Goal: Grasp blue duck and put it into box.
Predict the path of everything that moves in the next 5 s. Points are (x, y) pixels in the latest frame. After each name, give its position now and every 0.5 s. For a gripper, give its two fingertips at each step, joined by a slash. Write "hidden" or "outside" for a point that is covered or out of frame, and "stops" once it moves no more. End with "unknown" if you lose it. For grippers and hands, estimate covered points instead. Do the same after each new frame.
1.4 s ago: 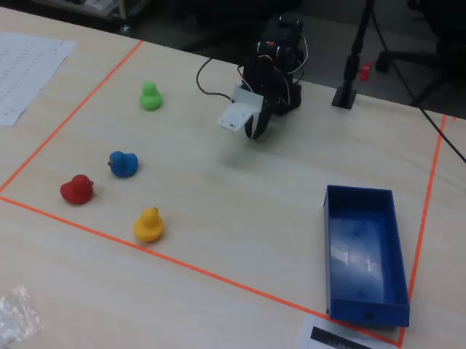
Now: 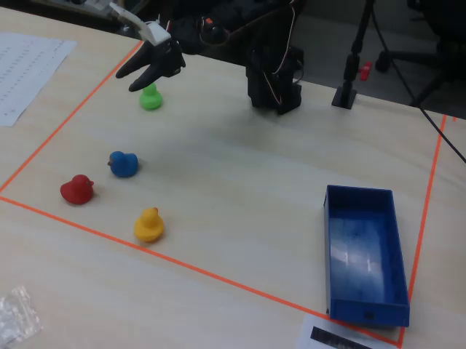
blue rubber duck: (124, 164) (124, 164) (124, 164) (124, 164) (124, 164) (125, 161) (187, 153) (310, 165) (375, 205) (376, 250) (372, 265)
gripper: (115, 80)/(124, 91) (111, 98)/(120, 114) (113, 124)/(122, 141) (108, 133)/(117, 150) (105, 147)/(114, 165) (114, 160)/(116, 165) (143, 148)/(143, 149) (320, 169)/(323, 170) (368, 212)/(376, 212) (356, 227)/(380, 227) (328, 115)/(328, 115)

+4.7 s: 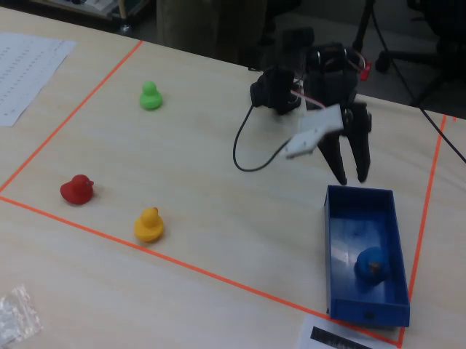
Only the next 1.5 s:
gripper: (348, 194)/(360, 192) (304, 110)/(304, 110) (264, 140)/(264, 140) (261, 142)/(261, 142)

